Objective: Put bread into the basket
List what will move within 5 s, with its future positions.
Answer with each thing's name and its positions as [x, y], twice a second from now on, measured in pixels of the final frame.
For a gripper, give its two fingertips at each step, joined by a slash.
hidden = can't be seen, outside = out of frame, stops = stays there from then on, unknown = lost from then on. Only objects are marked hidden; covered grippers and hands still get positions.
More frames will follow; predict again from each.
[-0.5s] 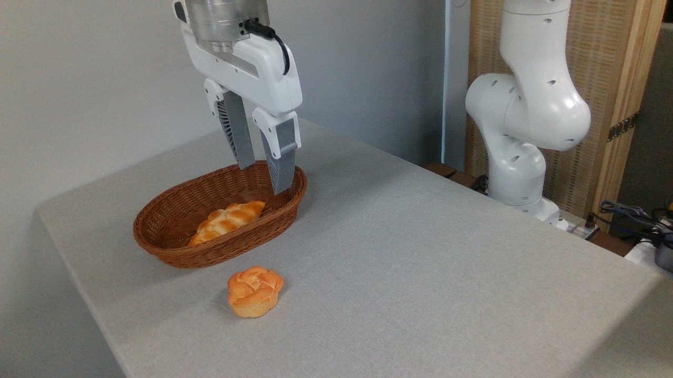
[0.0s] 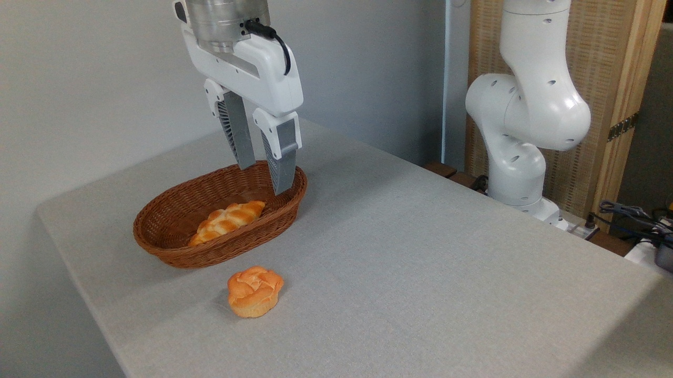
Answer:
round knotted bread roll: [254, 292] [254, 292] [254, 292] [254, 292] [253, 289] [253, 263] [256, 220] [265, 171] [263, 178] [267, 185] [272, 193]
robot gripper: [247, 166]/[283, 191] [243, 201]/[272, 229] [239, 236]/[261, 267] [248, 270]/[261, 301] [250, 281]/[258, 304] [251, 256]/[261, 275] [253, 212]/[268, 227] [262, 165]/[274, 174] [260, 171]/[277, 184] [239, 168]/[261, 185] [213, 163]/[241, 183]

